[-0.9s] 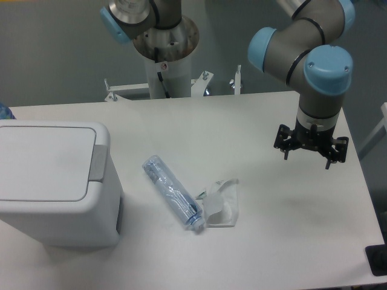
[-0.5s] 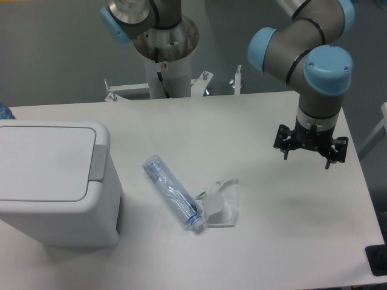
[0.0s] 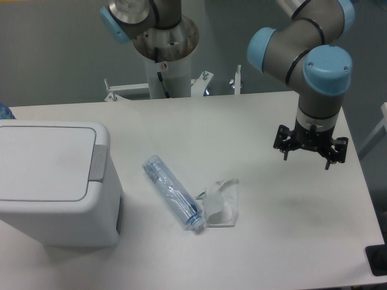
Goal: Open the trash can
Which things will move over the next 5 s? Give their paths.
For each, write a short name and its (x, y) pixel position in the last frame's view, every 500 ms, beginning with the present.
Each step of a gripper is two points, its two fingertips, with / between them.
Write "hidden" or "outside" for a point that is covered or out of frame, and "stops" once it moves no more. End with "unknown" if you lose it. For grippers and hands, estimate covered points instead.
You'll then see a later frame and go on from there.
gripper: (327, 165)/(289, 156) (323, 165)/(285, 156) (295, 157)/(259, 147) (263, 169)/(225, 162) (220, 174)/(179, 166) (180, 169)/(137, 156) (157, 166)/(113, 150) (141, 178)/(98, 161) (141, 180)/(98, 162) stops

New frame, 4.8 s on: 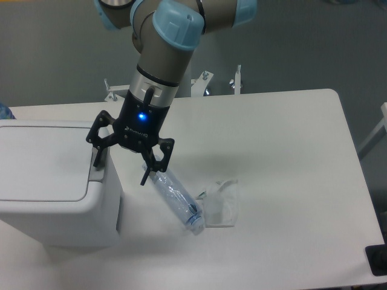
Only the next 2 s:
white trash can lid: (45, 163) (30, 158) (15, 152) (4, 148) (4, 148)
gripper: (142, 181)/(99, 164) (143, 182)/(100, 165) (143, 182)/(100, 165) (174, 181)/(129, 167) (231, 180)/(186, 168)

